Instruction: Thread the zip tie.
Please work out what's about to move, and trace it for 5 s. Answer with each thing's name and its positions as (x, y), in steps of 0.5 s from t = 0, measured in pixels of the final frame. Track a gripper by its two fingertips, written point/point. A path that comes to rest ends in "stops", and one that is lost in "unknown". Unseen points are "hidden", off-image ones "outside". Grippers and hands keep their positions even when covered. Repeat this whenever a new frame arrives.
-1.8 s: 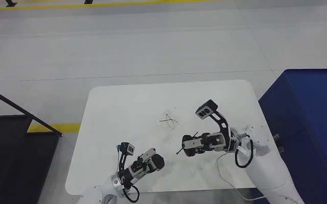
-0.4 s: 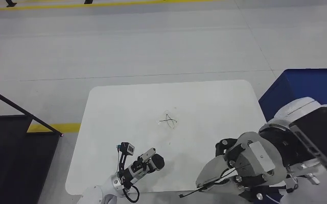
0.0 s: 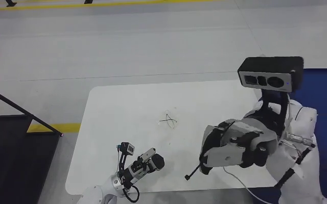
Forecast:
black zip tie: (210, 150) (184, 152) (194, 159) (189, 155) (183, 150) (194, 158) (203, 150) (208, 120) (212, 110) (215, 113) (240, 99)
robot's left gripper: (163, 158)/(153, 149) (163, 158)/(153, 149) (163, 158)/(153, 149) (163, 158)/(153, 149) (163, 158)/(153, 149) (163, 158)/(153, 149) (163, 158)/(153, 149) (163, 158)/(153, 149) (163, 158)/(154, 149) (163, 158)/(153, 149) (184, 118)/(215, 125)
robot's right gripper: (203, 162)/(202, 161) (180, 155)/(179, 156) (190, 166)/(189, 166) (181, 172)/(180, 172) (173, 155)/(173, 155) (186, 154)/(185, 153) (181, 120)/(180, 119) (209, 108)/(208, 108) (202, 113)/(202, 113) (209, 115)/(209, 115) (242, 96)/(242, 96)

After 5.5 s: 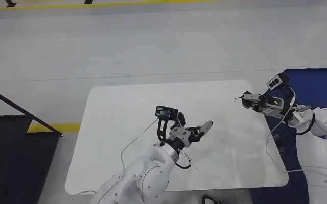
robot's left gripper: (182, 115)/(215, 123) (170, 102)/(200, 94) (169, 112)/(197, 100) (173, 115)/(185, 110) (168, 120)/(178, 116) (169, 121)/(176, 118) (169, 120)/(172, 119) (167, 120)/(170, 119) (168, 121)/(170, 121) (167, 123)/(168, 123) (170, 121)/(170, 120)

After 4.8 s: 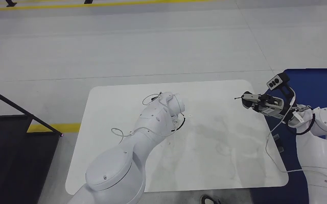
black zip tie: (247, 96) (247, 96) (247, 96) (247, 96) (250, 94) (248, 97) (244, 102) (242, 105) (242, 105) (243, 99) (241, 97)
black zip tie: hidden hidden hidden hidden hidden hidden hidden (203, 84) (210, 83) (214, 85) (217, 89)
robot's left gripper: (169, 122)/(169, 122) (170, 122)/(170, 122) (175, 118)/(175, 118) (178, 113)/(178, 113) (190, 95)/(190, 95) (189, 96)/(189, 95) (190, 96)/(190, 95) (210, 88)/(211, 88) (209, 86)/(210, 86) (215, 84)/(215, 84) (214, 86)/(215, 86)
robot's right gripper: (241, 96)/(241, 96) (241, 96)/(241, 96) (241, 96)/(241, 96) (241, 96)/(241, 96) (246, 93)/(245, 93) (245, 92)/(245, 92) (245, 92)/(245, 92) (236, 105)/(236, 105) (236, 104)/(236, 104) (235, 101)/(235, 102) (235, 96)/(235, 97)

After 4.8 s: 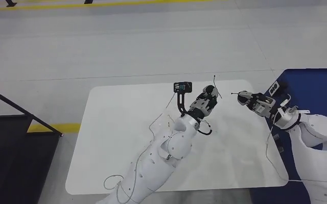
black zip tie: (243, 95) (238, 100) (234, 105) (235, 105) (236, 104) (237, 104) (238, 103) (239, 103) stops
black zip tie: (216, 87) (218, 91) (220, 95) (221, 97) (222, 98) (223, 99) (225, 99) (229, 98) (234, 98) stops
robot's left gripper: (217, 87)/(217, 87) (214, 87)/(214, 87) (221, 94)/(221, 94) (221, 95)/(221, 95) (223, 97)/(223, 97) (223, 96)/(223, 96) (212, 94)/(232, 100) (195, 91)/(229, 100) (186, 89)/(223, 103) (206, 106)/(230, 120) (219, 103)/(230, 111)
robot's right gripper: (238, 93)/(238, 93) (236, 97)/(236, 97) (229, 103)/(229, 103) (229, 103)/(229, 103) (230, 102)/(230, 102) (232, 101)/(232, 101) (233, 100)/(233, 100) (234, 101)/(234, 101) (233, 105)/(233, 106) (235, 102)/(235, 102) (234, 102)/(234, 102)

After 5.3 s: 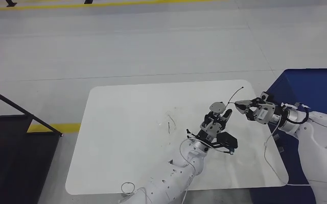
black zip tie: (241, 104) (241, 104) (241, 104) (246, 98) (251, 91) (252, 89) (250, 95) (240, 114) (239, 104) (218, 79) (186, 108)
black zip tie: (232, 96) (232, 97) (234, 96) (235, 95) (237, 93) (237, 93) (235, 100) (222, 121) (220, 113) (206, 88) (178, 117)
robot's left gripper: (222, 102)/(232, 110) (226, 102)/(229, 105) (227, 103)/(227, 103) (229, 107)/(229, 107) (231, 110)/(232, 111) (207, 97)/(230, 116) (162, 82)/(199, 104) (148, 85)/(185, 107) stops
robot's right gripper: (234, 102)/(234, 102) (234, 102)/(234, 102) (234, 102)/(234, 102) (239, 95)/(239, 96) (247, 85)/(246, 85) (247, 85)/(247, 86) (243, 93)/(243, 93) (229, 106)/(229, 107) (237, 92)/(237, 92) (201, 82)/(201, 82) (180, 108)/(181, 108)

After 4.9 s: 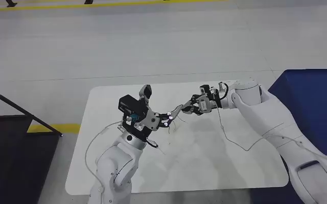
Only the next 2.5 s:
black zip tie: (186, 108) (186, 108) (185, 109) (184, 109) (181, 110) (179, 110)
robot's left gripper: (148, 85)/(185, 107) (148, 85)/(185, 107) (148, 85)/(185, 107) (148, 85)/(185, 107) (151, 85)/(179, 102) (149, 85)/(177, 102)
robot's right gripper: (180, 108)/(181, 108) (180, 108)/(181, 108) (180, 108)/(181, 108) (180, 108)/(181, 108) (179, 109)/(179, 110) (171, 113)/(171, 113)

